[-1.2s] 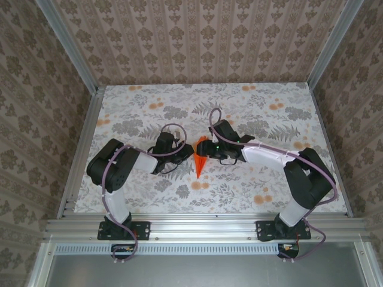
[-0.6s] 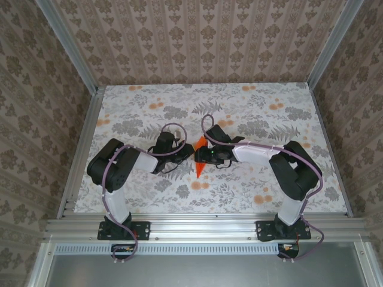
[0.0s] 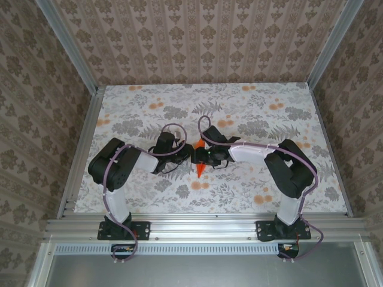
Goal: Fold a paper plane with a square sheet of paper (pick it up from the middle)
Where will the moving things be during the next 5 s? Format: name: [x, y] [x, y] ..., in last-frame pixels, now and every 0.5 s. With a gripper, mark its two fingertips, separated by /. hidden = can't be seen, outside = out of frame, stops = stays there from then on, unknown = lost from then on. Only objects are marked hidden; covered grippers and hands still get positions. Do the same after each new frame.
orange paper plane: [200, 154] [200, 154] [201, 154] [201, 154] [205, 149] [215, 137] stops
robot's left gripper: [194, 150]/[194, 150] [194, 150]/[194, 150] [194, 150]/[194, 150] [194, 150]/[195, 150] [182, 146]/[189, 140] [154, 144]/[165, 136] [152, 149]/[164, 141] [150, 150]/[162, 142] [129, 140]/[145, 131] [97, 145]/[119, 134] [98, 150]/[119, 144]
robot's right gripper: [193, 160]/[203, 162] [197, 161]/[204, 162] [199, 161]/[203, 162] [200, 162]/[203, 163] [206, 155]/[206, 155] [218, 145]/[218, 145] [215, 145]/[218, 144] [216, 145]/[218, 145] [214, 117]/[233, 116] [265, 120]/[288, 126] [268, 136]/[290, 142]

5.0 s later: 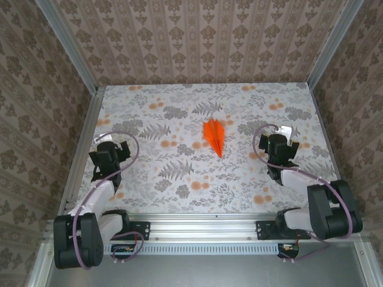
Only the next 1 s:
robot's left gripper: [98, 150]/[120, 144] [112, 141]/[132, 139] [117, 137]/[137, 137]
robot's right gripper: [268, 136]/[290, 141] [263, 130]/[284, 134] [260, 131]/[281, 133]

